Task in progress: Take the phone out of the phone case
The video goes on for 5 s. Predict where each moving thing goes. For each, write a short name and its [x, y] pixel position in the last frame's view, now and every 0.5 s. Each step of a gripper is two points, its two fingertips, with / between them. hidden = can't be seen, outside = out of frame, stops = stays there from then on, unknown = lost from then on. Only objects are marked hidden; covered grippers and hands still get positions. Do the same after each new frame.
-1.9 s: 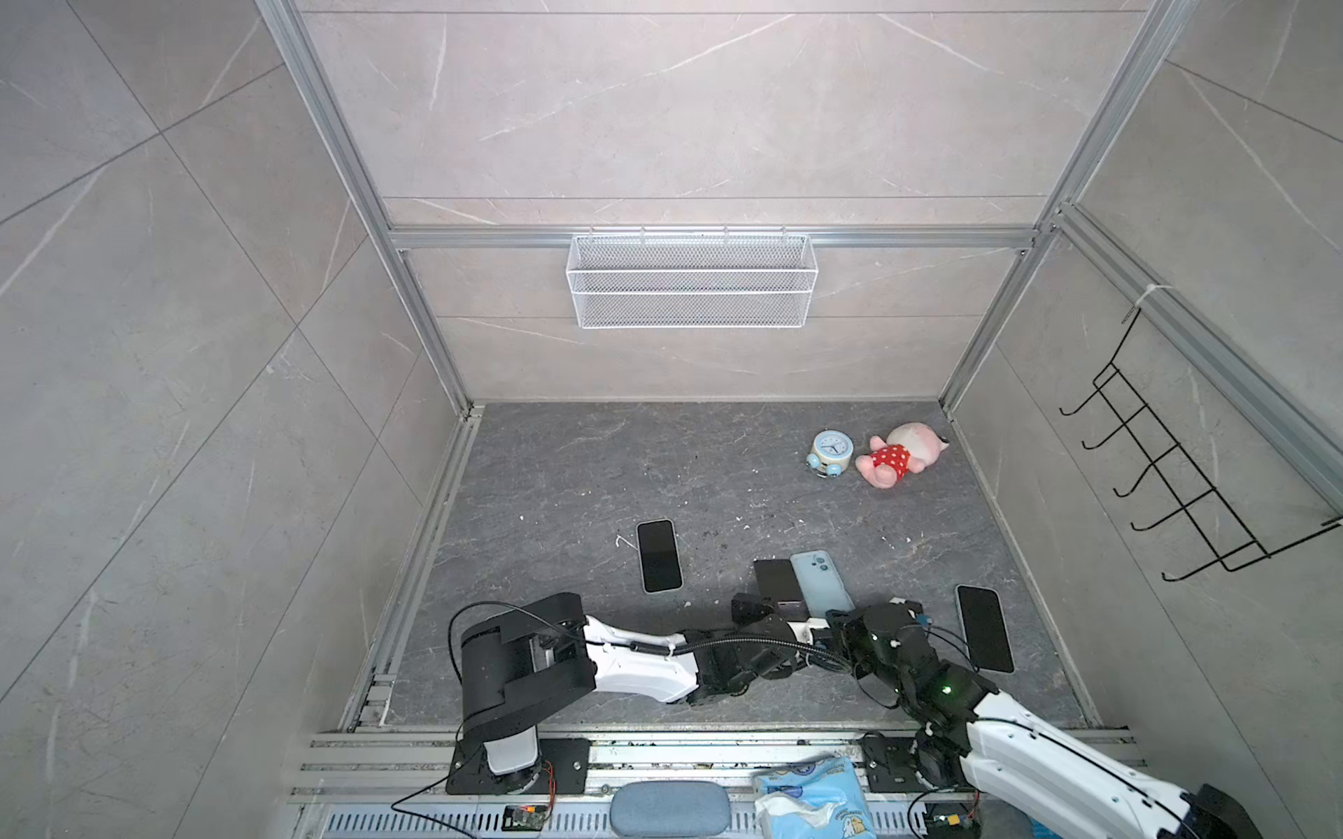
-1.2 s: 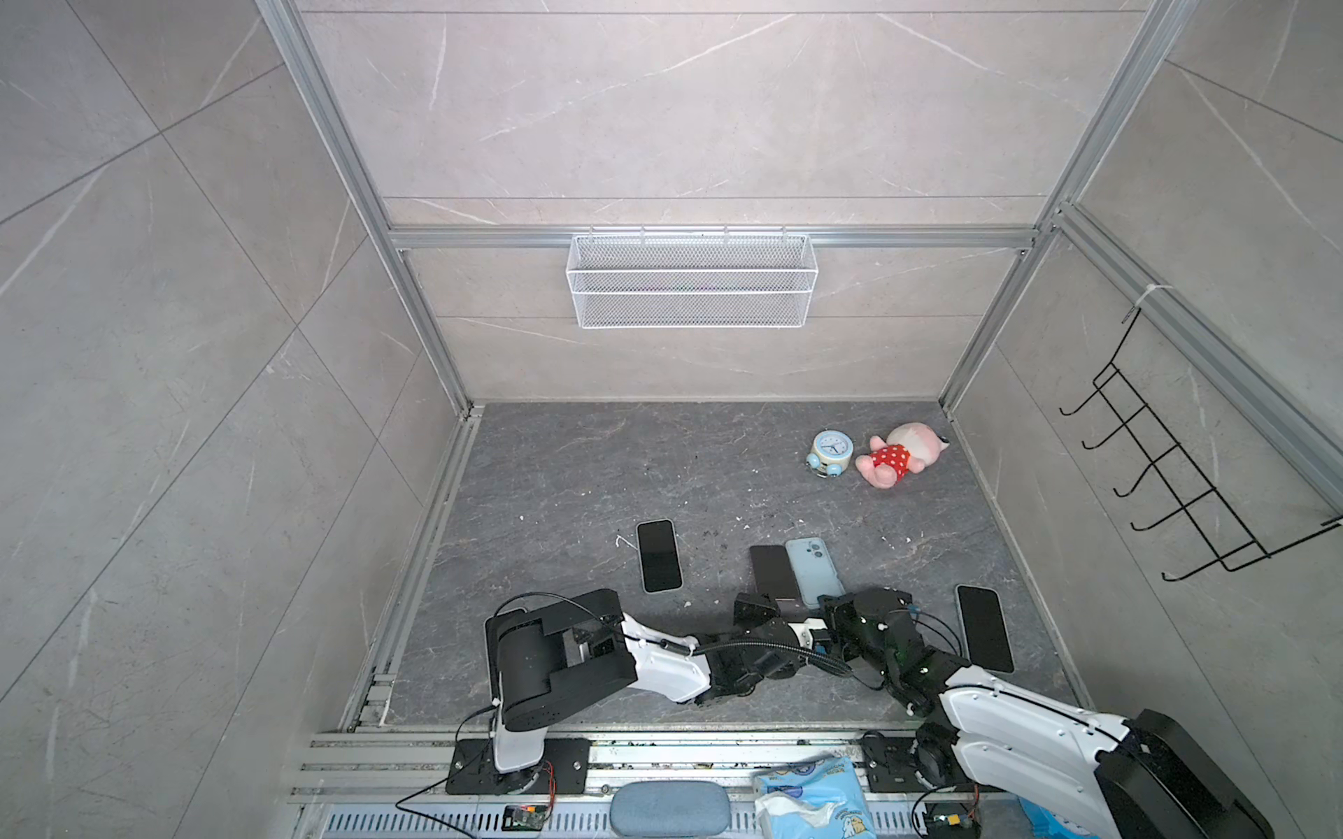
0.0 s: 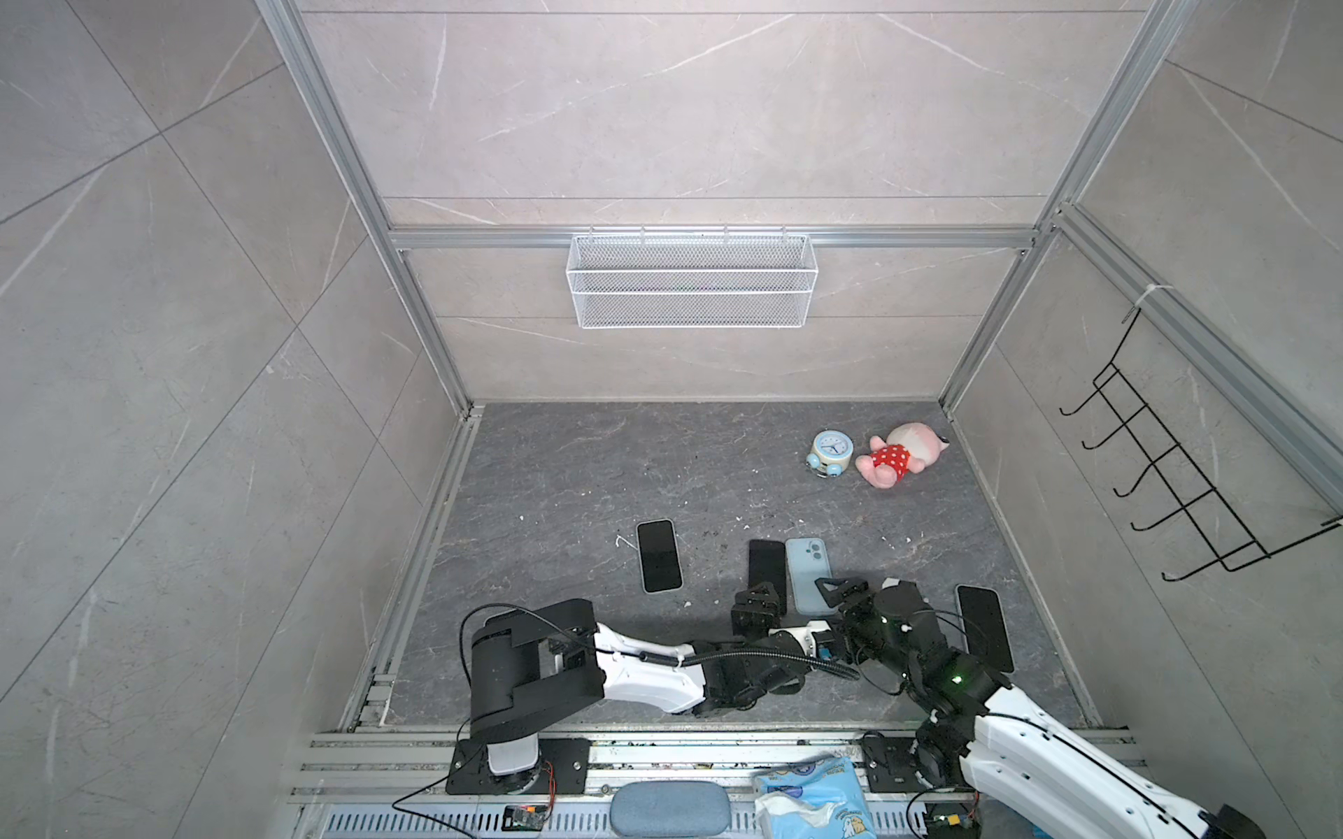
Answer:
left gripper: [764, 587]/[758, 596] [740, 568]/[735, 583] [724, 576]/[715, 594] [726, 597]/[716, 611] [739, 606]/[730, 618] [752, 616]/[744, 625] stops
right gripper: [814, 579]/[825, 600] [855, 553]/[857, 581] [888, 529]/[879, 570] [909, 520]/[909, 568] [929, 549]/[944, 593] [949, 579]/[978, 617] [955, 579]/[984, 620] [959, 577]/[988, 621] [963, 575]/[992, 623] [966, 583]/[994, 625] [973, 583]/[986, 623]

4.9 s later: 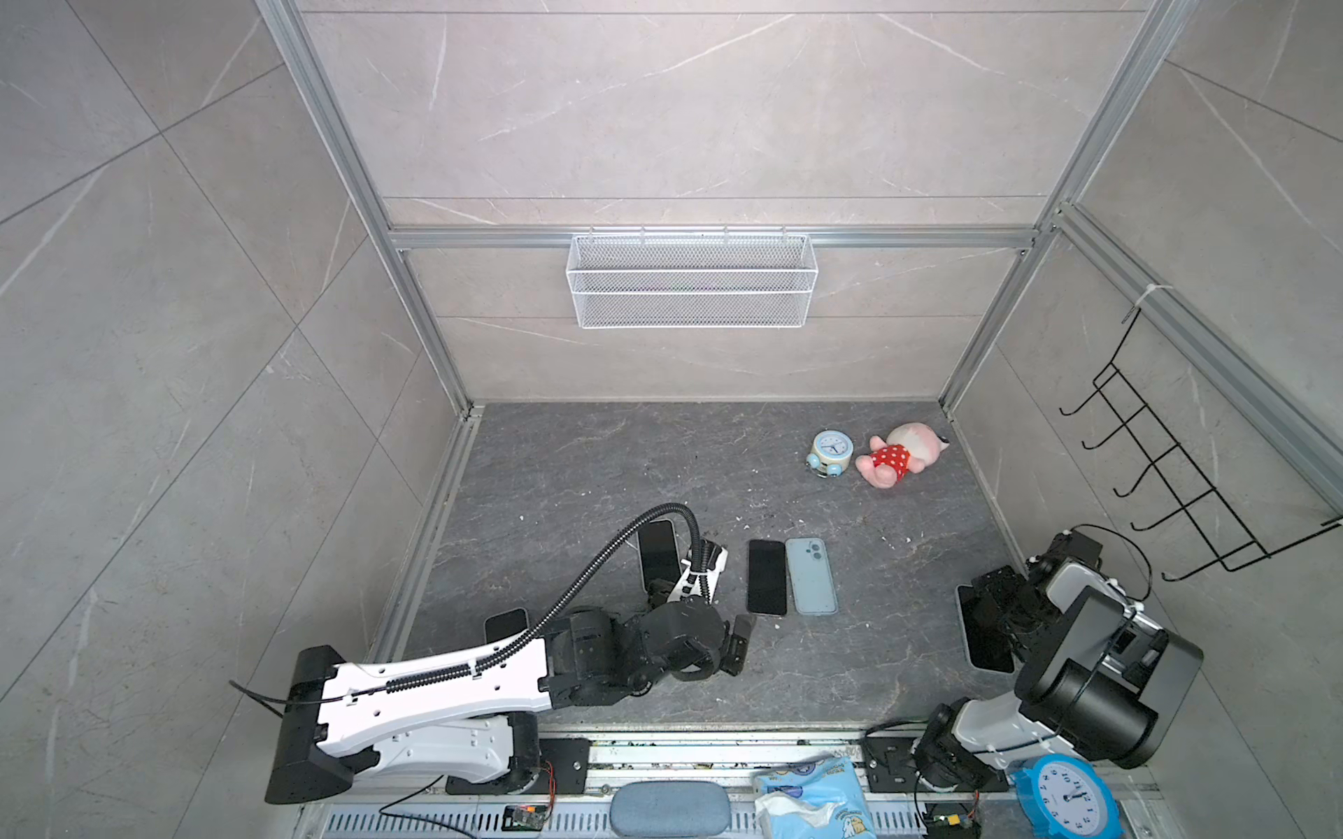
black phone in pale case: [984, 627] [976, 625] [962, 617] [956, 613] [953, 611] [952, 610] [951, 608] [948, 607] [933, 603] [909, 591] [890, 579]
left gripper: [751, 617]/[743, 625] [751, 617]/[743, 625] [755, 615]/[747, 623] [757, 615]/[749, 623] [757, 617]/[749, 624] [756, 619]/[748, 626] [755, 621]/[747, 628] [755, 623]/[747, 629] [755, 623]/[747, 629] [767, 618]/[757, 624] [774, 596]/[766, 606]
right gripper: [974, 583]/[986, 623] [972, 579]/[982, 621] [964, 581]/[982, 621] [939, 576]/[975, 624] [930, 577]/[973, 625] [925, 579]/[972, 625] [921, 581]/[972, 625] [919, 581]/[969, 624] [907, 579]/[954, 618] [886, 576]/[930, 601] [869, 571]/[911, 585]

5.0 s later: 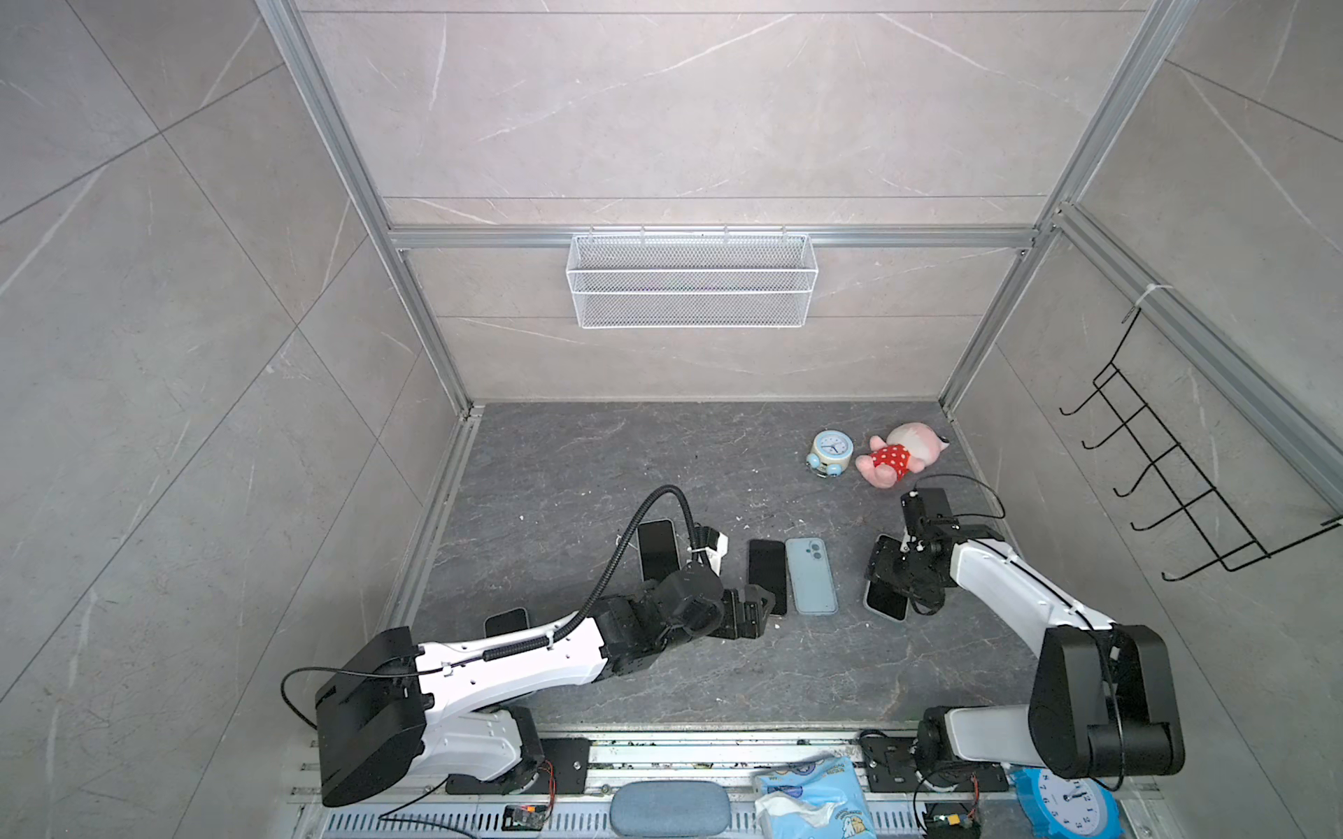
black phone in pale case: [890, 579] [851, 556] [817, 555] [797, 562] [786, 568] [783, 573] [770, 568] [744, 554] [743, 530] [754, 526] [765, 526]
left gripper: [774, 596]/[766, 606] [774, 582]/[768, 592] [783, 572]/[775, 586] [778, 562]/[772, 578] [770, 554]/[767, 569] [766, 550]/[766, 560] [751, 547]/[751, 557] [726, 536]/[729, 547] [721, 516]/[724, 526] [730, 514]/[732, 524] [739, 514]/[741, 524]
right gripper: [869, 571]/[911, 585] [830, 558]/[871, 562] [799, 563]/[839, 556] [779, 570]/[819, 558] [767, 575]/[807, 561] [764, 577]/[804, 562] [767, 571]/[802, 573] [784, 560]/[803, 594] [805, 567]/[817, 588] stops

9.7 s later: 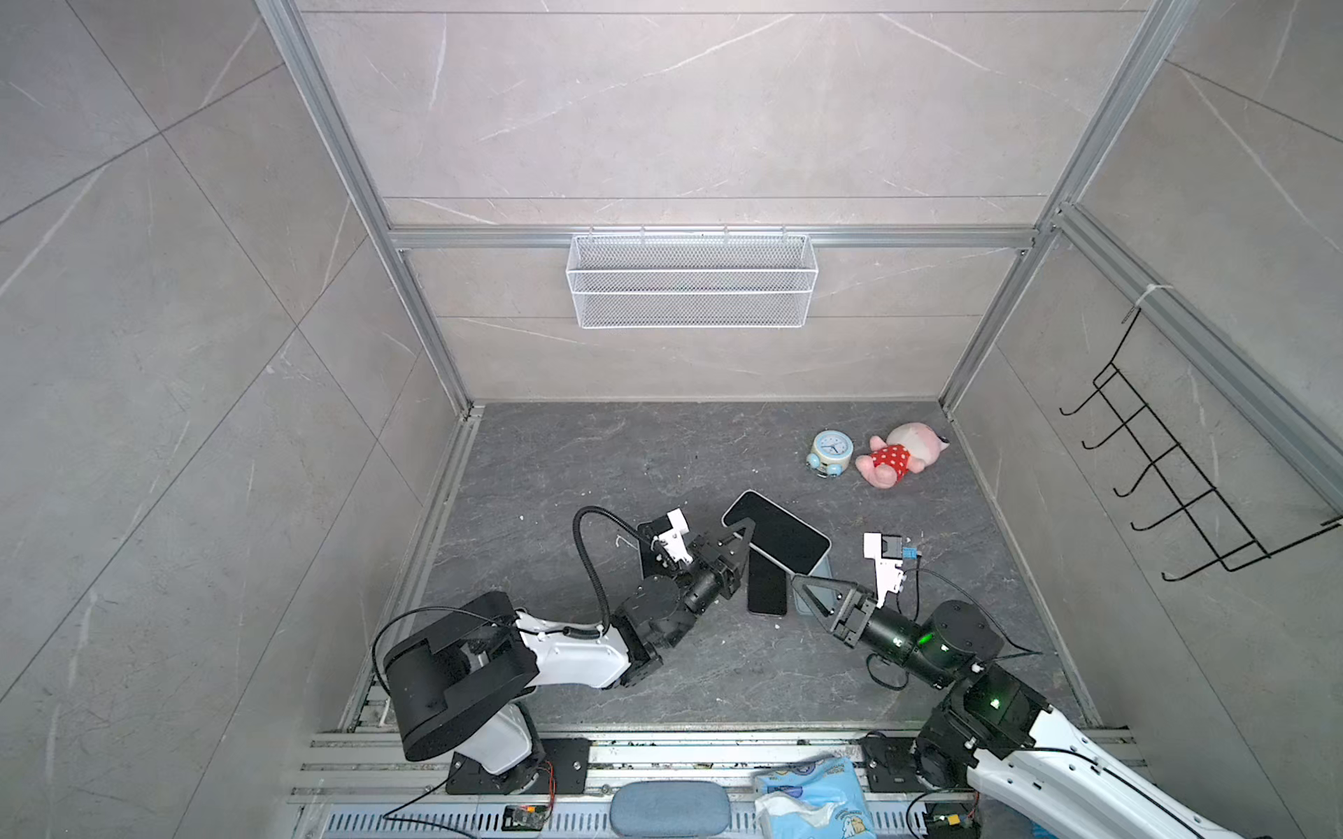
right gripper: [793, 575]/[795, 583] [793, 573]/[795, 581] [793, 571]/[794, 579] [793, 568]/[793, 577] [792, 570]/[792, 578] [801, 568]/[800, 577] [827, 562]/[820, 573] [822, 573]/[807, 586] [802, 581]/[796, 592] stops

